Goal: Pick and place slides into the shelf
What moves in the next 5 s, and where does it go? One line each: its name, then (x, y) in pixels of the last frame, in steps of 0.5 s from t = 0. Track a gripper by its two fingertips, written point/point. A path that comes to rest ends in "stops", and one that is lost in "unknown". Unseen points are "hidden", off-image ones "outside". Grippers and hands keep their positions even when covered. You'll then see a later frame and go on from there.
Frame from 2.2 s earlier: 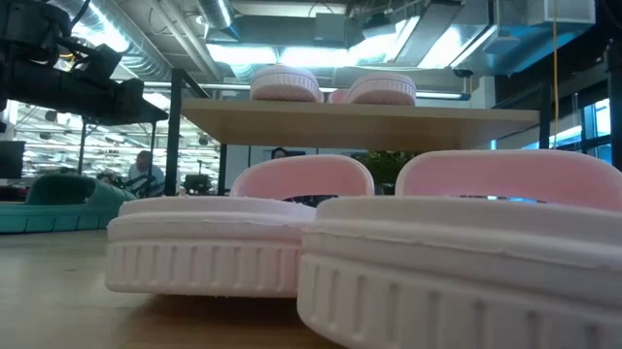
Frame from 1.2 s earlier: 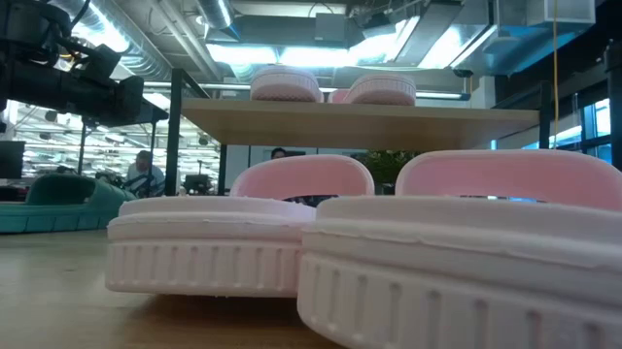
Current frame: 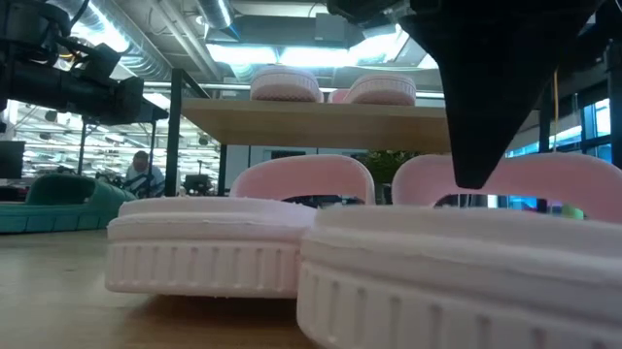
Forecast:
pink slide sandal: (475, 256) (471, 255) (500, 240) (529, 224) (547, 214) (547, 218) (542, 221) (539, 216) (539, 221) stops
robot's right gripper: (469, 177)/(475, 166) (480, 171)/(480, 170) (511, 47)/(511, 47) (586, 150)/(586, 150) (571, 138)/(571, 138) (544, 163)/(544, 163) (527, 169)/(526, 168) (524, 166)/(520, 160) (527, 172)/(517, 154) (528, 171)/(509, 140) outside

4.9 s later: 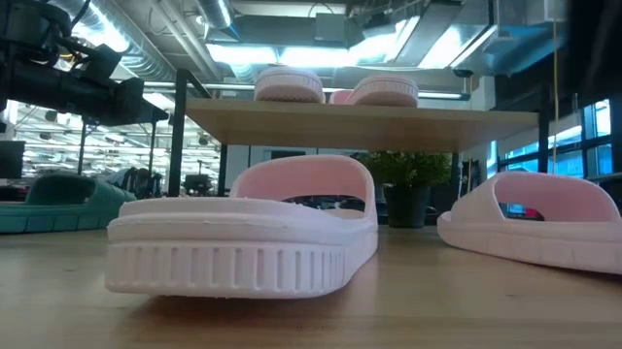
pink slide sandal: (539, 223) (539, 223) (539, 223) (533, 223) (498, 221) (461, 215) (438, 213) (433, 217) stops
robot's right gripper: (608, 94)/(574, 89) outside outside outside outside (551, 236)/(555, 207) (506, 227)/(514, 200) (532, 205)/(535, 178) (469, 61)/(465, 59) (475, 48)/(465, 45) (450, 34)/(442, 28)

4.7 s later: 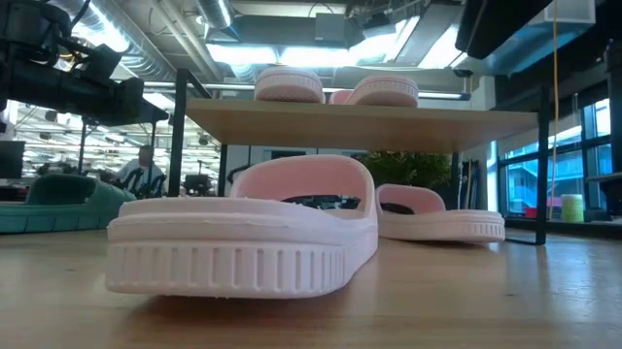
robot's right gripper: (472, 51)/(460, 46) (457, 19)/(448, 9) (502, 133)/(495, 112) (488, 150)/(475, 137) (490, 187)/(474, 170) (484, 230)/(467, 208) (468, 230)/(453, 210) (464, 233)/(452, 214) (468, 240)/(457, 222) (462, 231)/(462, 230) (462, 230)/(462, 229)

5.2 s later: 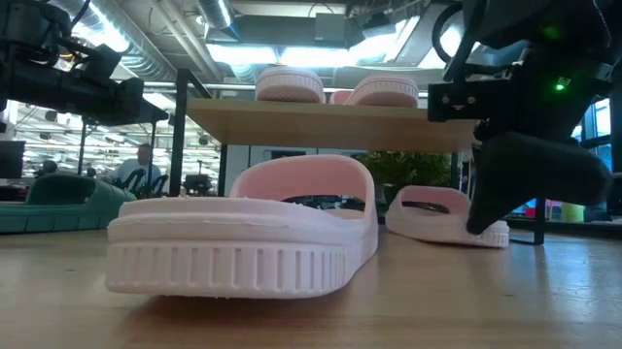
pink slide sandal: (445, 218) (468, 219) (467, 219) stops
pink slide sandal: (248, 233) (248, 233) (248, 233) (248, 233) (248, 233) (248, 233) (248, 233) (248, 233) (248, 233) (248, 233) (276, 224)
robot's right gripper: (470, 230)/(470, 230) (496, 231)/(495, 229) (510, 240)/(507, 232) (512, 244)/(506, 231) (506, 232)/(493, 213) (457, 159)/(451, 155) (339, 46)/(341, 75) outside/(273, 24) (304, 147)/(302, 141) (320, 158)/(320, 150) (320, 189)/(323, 180)

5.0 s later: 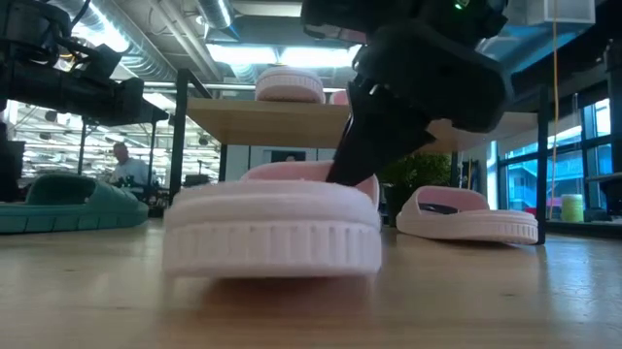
pink slide sandal: (276, 224) (373, 144) (439, 146) (450, 199) (448, 220) (448, 223) (448, 223) (448, 223) (447, 223) (441, 222) (439, 222)
robot's right gripper: (320, 189)/(323, 180) (355, 150)/(356, 149) (409, 135)/(410, 134) (417, 171)/(417, 170) (421, 191)/(422, 183) (418, 193)/(419, 174) (429, 114)/(423, 112) (524, 91)/(488, 138) (612, 259)/(566, 255) (586, 262)/(555, 252) outside/(583, 264)

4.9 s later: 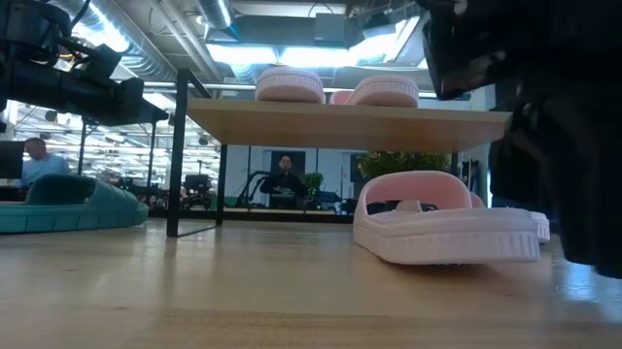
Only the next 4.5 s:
pink slide sandal: (441, 222) (430, 220) (430, 220) (419, 221) (392, 217) (381, 215) stops
robot's right gripper: (619, 273)/(582, 261) (555, 255)/(522, 250) (489, 223)/(458, 225) (521, 249)/(498, 241) (447, 238)/(441, 228) (424, 235)/(424, 224) (417, 232)/(417, 222) (432, 236)/(431, 225) (426, 114)/(417, 113) outside

